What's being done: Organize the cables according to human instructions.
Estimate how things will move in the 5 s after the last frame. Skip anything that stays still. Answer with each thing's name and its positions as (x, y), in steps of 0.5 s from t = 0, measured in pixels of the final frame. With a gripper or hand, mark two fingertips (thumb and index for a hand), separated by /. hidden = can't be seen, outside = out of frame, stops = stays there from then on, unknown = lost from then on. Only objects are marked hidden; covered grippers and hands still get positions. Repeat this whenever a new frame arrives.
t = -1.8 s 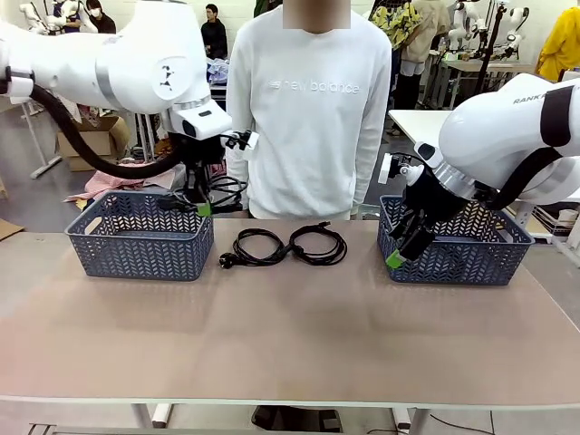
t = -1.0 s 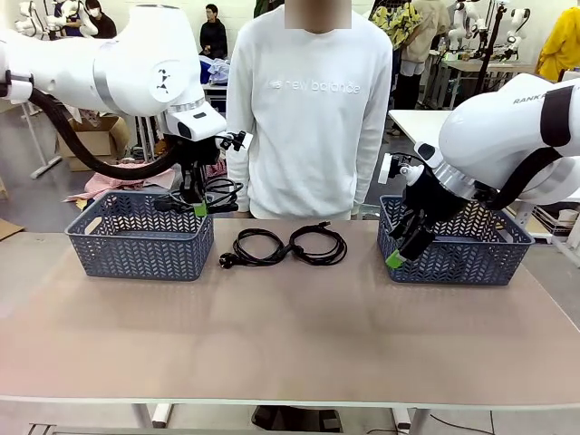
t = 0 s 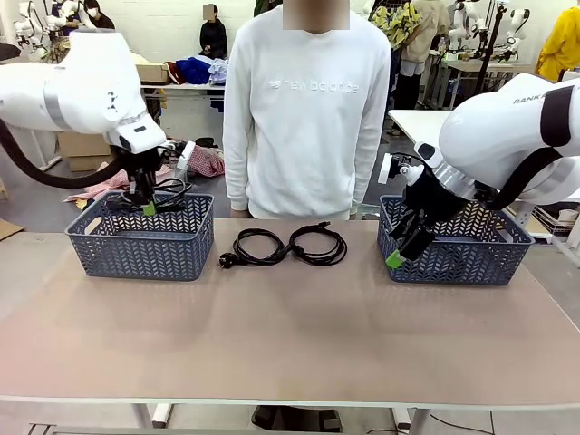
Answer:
black coiled cable: (151, 198) (154, 201) (150, 239) (150, 248) stops
robot's left gripper: (150, 211)/(152, 208) (151, 216)/(152, 212) (152, 221)/(157, 210) (146, 223)/(157, 202) (143, 221)/(156, 200) (144, 221)/(157, 201) (155, 220)/(165, 200) (176, 233)/(178, 211) (199, 254)/(198, 226) stops

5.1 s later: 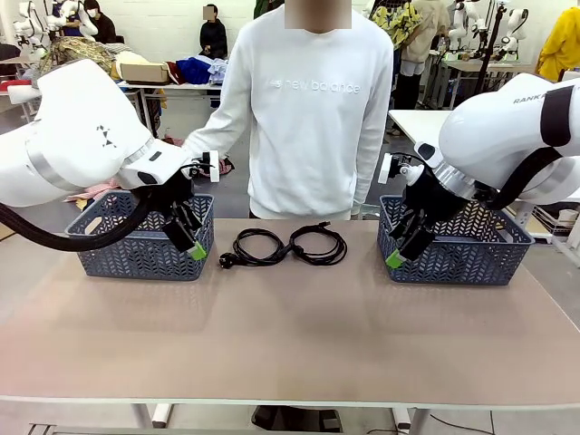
robot's left gripper: (200, 254)/(199, 226) (200, 254)/(199, 226) (200, 254)/(199, 226) (200, 254)/(199, 226) (214, 245)/(212, 218) (246, 239)/(243, 215) (255, 239)/(252, 217) (257, 240)/(254, 217) (259, 242)/(256, 219) (265, 252)/(260, 229) (262, 260)/(258, 237)

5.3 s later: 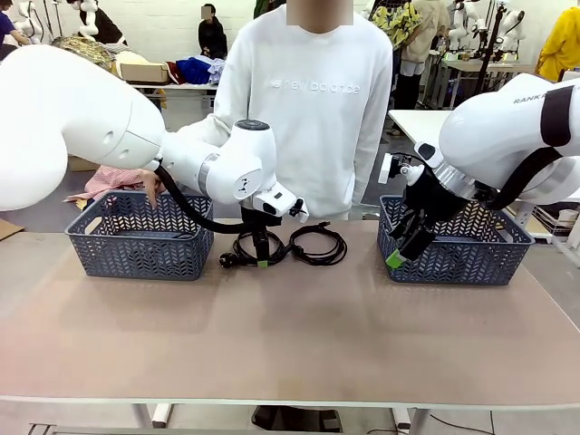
black power cord with plug: (256, 249) (256, 249) (256, 249) (256, 249) (256, 249) (253, 248) (253, 241) (256, 223) (228, 204) (194, 192) (169, 201)
hand on the left: (159, 192)/(154, 208) (160, 194)/(156, 209) (160, 195)/(157, 210) (160, 196)/(157, 211) (159, 197)/(156, 213) (160, 197)/(157, 212) (158, 179)/(153, 190) (199, 199)/(194, 209) outside outside outside
robot's left gripper: (262, 264)/(258, 241) (262, 267)/(259, 244) (264, 268)/(261, 247) (264, 266)/(262, 252) (262, 262)/(261, 257) (259, 261)/(258, 258) (258, 256)/(257, 252) (263, 232)/(263, 228) (250, 205)/(250, 202) (193, 196)/(195, 192) (155, 206)/(157, 202)

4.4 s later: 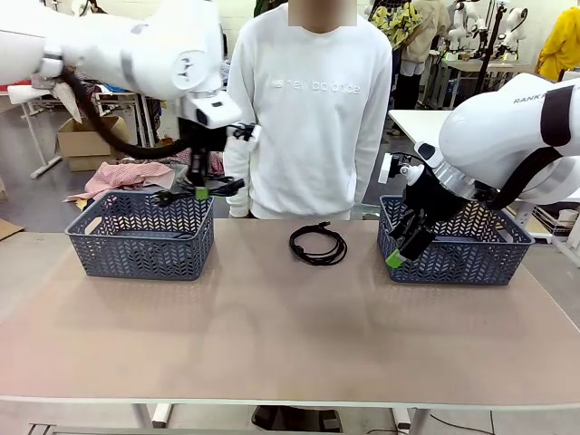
black power cord with plug: (198, 190) (174, 199) (155, 208) (159, 220) (161, 229) (162, 237) stops
robot's left gripper: (205, 196)/(206, 192) (159, 203)/(161, 199) (153, 216)/(155, 213) (155, 221)/(159, 214) (153, 221)/(161, 205) (151, 222)/(161, 203) (155, 223)/(164, 203) (156, 222)/(165, 203) (189, 225)/(191, 205) (210, 250)/(207, 226) (214, 262)/(211, 238)

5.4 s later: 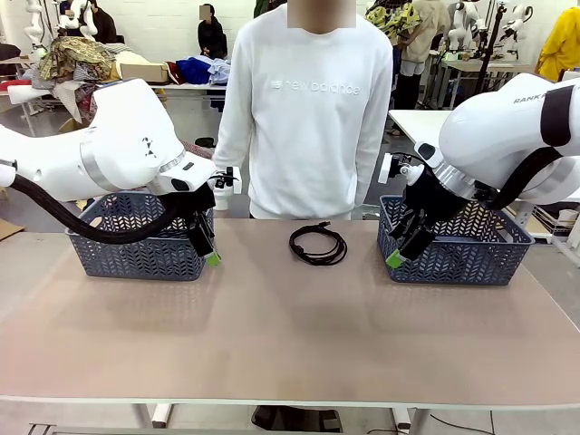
robot's left gripper: (214, 261)/(211, 237) (214, 261)/(211, 237) (214, 261)/(211, 237) (214, 261)/(211, 237) (215, 261)/(212, 237) (221, 255)/(222, 230) (236, 241)/(245, 218) (256, 231)/(268, 210) (261, 230)/(273, 209) (261, 230)/(273, 209) (254, 225)/(273, 206)

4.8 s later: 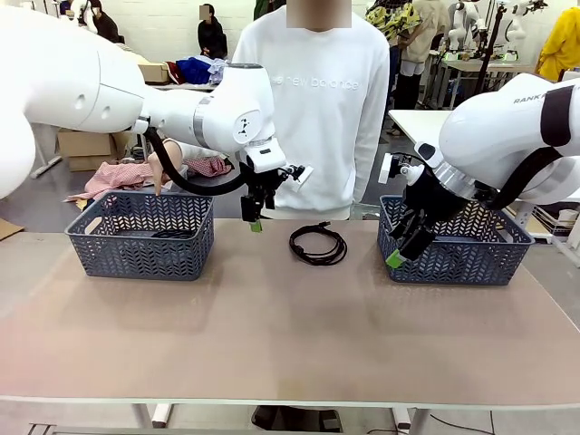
robot's left gripper: (256, 228)/(271, 208) (259, 218)/(285, 205) (274, 216)/(304, 208) (276, 216)/(306, 208) (276, 218)/(306, 210) (275, 224)/(306, 220) (278, 230)/(309, 228) (278, 235)/(309, 234) (278, 237)/(309, 237) stops

